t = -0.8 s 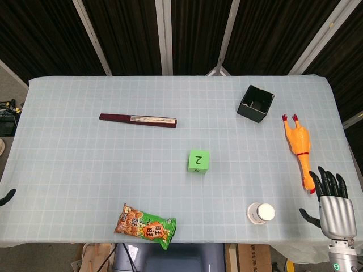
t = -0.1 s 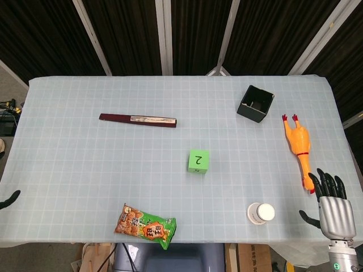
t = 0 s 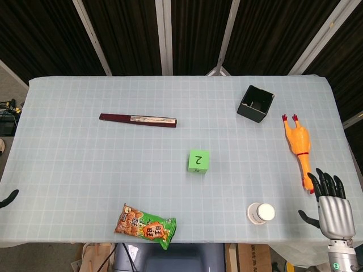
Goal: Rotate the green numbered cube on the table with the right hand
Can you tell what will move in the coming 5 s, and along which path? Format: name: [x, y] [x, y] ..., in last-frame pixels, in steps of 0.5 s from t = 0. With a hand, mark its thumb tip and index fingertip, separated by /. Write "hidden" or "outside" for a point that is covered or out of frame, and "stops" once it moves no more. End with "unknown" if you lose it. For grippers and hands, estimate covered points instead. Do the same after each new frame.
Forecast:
green numbered cube: [199, 162] [199, 162] [199, 162] [199, 162] [199, 162] [199, 162] [199, 162] [202, 161] [207, 160] [212, 160] [219, 161]
right robot hand: [299, 211]/[308, 173] [277, 193]/[279, 156] [246, 173]/[239, 147] [207, 168]/[197, 151] [186, 173]/[176, 157] [188, 176]/[180, 160] [192, 177]/[185, 162] [198, 180]/[191, 164] [206, 182]/[200, 166] [215, 184]/[208, 169] [226, 185]/[219, 171]

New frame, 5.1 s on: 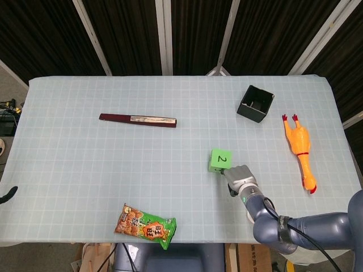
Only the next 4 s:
green numbered cube: [220, 161] [223, 160] [222, 155] [222, 152] [226, 154] [224, 151] stops
left robot hand: [16, 187]/[1, 150] [18, 188]/[2, 150] [17, 187]/[2, 150] [18, 188]/[2, 150] [18, 187]/[2, 150] [19, 188]/[3, 150] [19, 187]/[3, 149] [20, 189]/[6, 151] [22, 189]/[8, 151]
right robot hand: [229, 185]/[222, 172] [238, 182]/[231, 169] [235, 173]/[229, 163] [239, 169]/[231, 158] [243, 166]/[237, 155] [239, 163]/[235, 152] [240, 152]/[236, 143] [268, 140]/[270, 112] [296, 190]/[297, 159]

